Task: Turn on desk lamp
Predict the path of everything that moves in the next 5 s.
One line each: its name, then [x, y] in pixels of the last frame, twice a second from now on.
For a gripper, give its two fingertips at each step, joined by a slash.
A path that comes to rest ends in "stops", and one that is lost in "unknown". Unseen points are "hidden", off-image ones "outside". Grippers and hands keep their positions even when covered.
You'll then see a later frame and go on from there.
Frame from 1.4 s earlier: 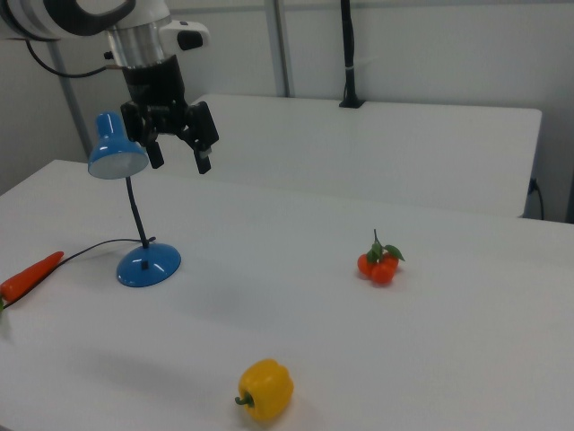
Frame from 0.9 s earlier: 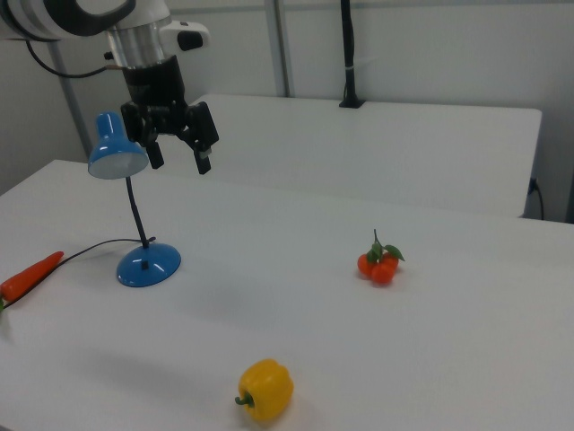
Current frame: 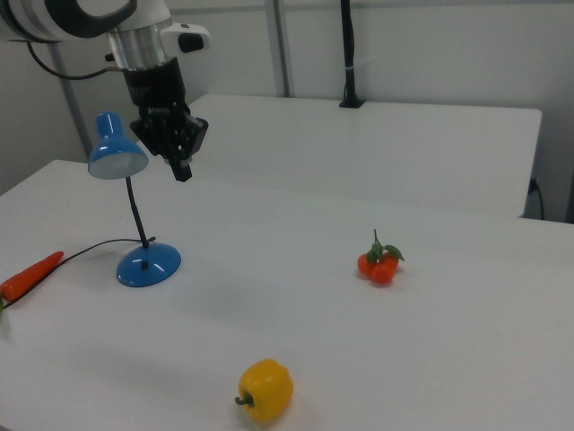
gripper: [189, 180]/[184, 179] [172, 194]/[172, 194] [157, 231]/[156, 231] [149, 253]/[148, 253] [143, 258]/[143, 258] stops

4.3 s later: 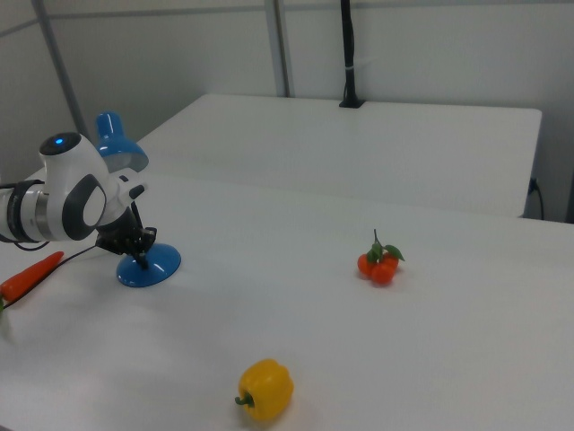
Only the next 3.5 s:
gripper: [146, 261]/[145, 261] [146, 260]/[146, 260] [147, 263]/[146, 263] [160, 267]/[160, 267] [180, 230]/[180, 230] [179, 193]/[177, 193] [197, 188]/[178, 183] [206, 182]/[169, 174]

